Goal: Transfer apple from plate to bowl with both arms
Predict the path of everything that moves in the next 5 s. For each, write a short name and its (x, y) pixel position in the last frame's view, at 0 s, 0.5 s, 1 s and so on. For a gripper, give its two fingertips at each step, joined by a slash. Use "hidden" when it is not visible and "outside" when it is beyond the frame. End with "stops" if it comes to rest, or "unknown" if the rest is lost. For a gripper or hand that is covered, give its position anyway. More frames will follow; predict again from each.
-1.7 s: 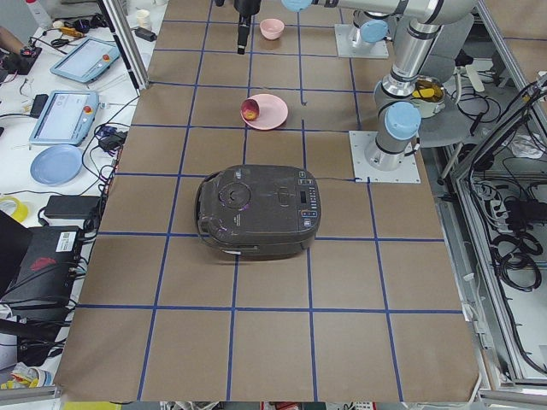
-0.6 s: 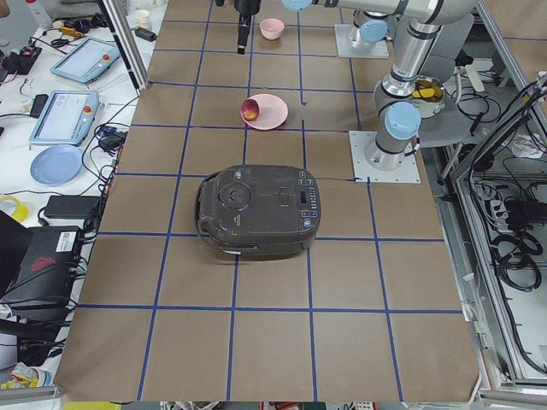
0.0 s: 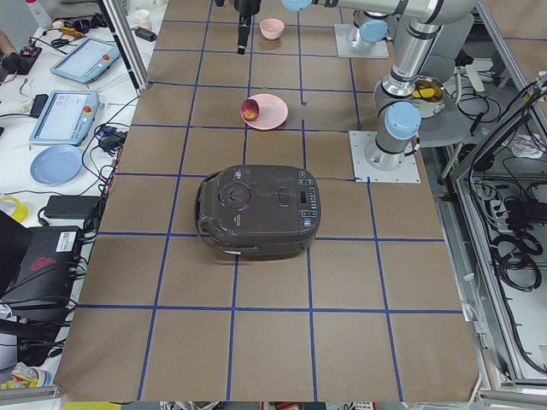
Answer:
left gripper: (241, 54)/(242, 49) (242, 54)/(243, 49) (244, 54)/(245, 49) (245, 58)/(246, 53) (246, 70)/(247, 64) (244, 88)/(245, 80) (244, 100)/(245, 92) (245, 106)/(246, 97) (247, 111)/(248, 102) (248, 114)/(248, 104) (248, 116)/(249, 106)

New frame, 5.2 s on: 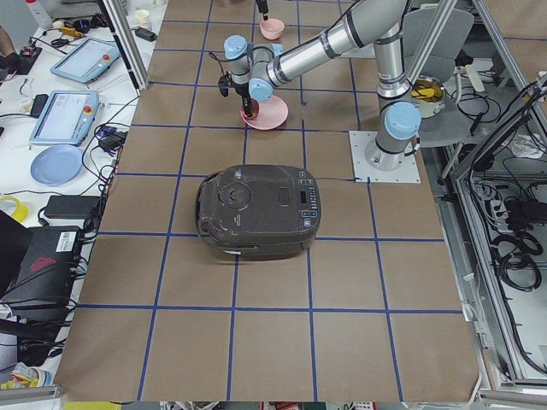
red apple: (250, 109) (250, 107) (250, 105) (250, 104) (249, 101) (248, 101) (248, 102) (248, 104) (248, 104) (246, 100) (243, 79)
small pink bowl: (272, 28) (271, 28) (271, 28) (270, 28) (271, 25) hidden hidden hidden hidden hidden (262, 61)
left gripper: (249, 117)/(250, 107) (249, 115)/(250, 105) (249, 114)/(250, 103) (250, 112)/(250, 102) (248, 109)/(248, 99) (247, 109)/(247, 99) (247, 111)/(247, 101) (247, 112)/(247, 102) (247, 113)/(247, 103) (246, 108)/(246, 98) (244, 87)/(242, 77)
right gripper: (266, 20)/(265, 15) (266, 22)/(266, 17) (267, 24)/(266, 19) (267, 25)/(267, 21) (268, 23)/(267, 19) (265, 31)/(264, 28) (261, 42)/(261, 38) (261, 50)/(261, 46) (260, 55)/(260, 50) (259, 44)/(259, 39) outside

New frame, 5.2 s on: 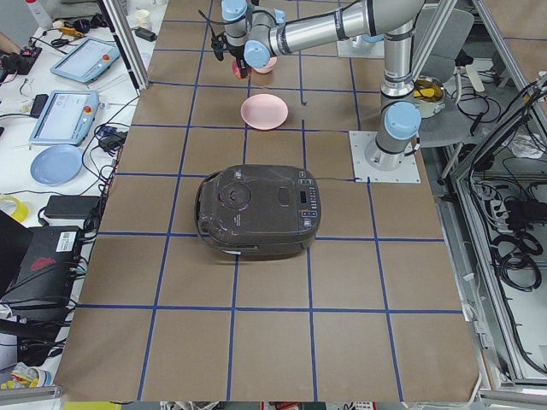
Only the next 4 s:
red apple: (241, 68) (249, 58) (255, 55) (259, 58) stops
left gripper: (244, 77)/(241, 67) (252, 65)/(248, 56) (258, 61)/(254, 53) (262, 62)/(257, 55) (264, 63)/(260, 57) (256, 65)/(255, 58) (248, 66)/(249, 60) (249, 59)/(249, 53) (250, 53)/(250, 48)

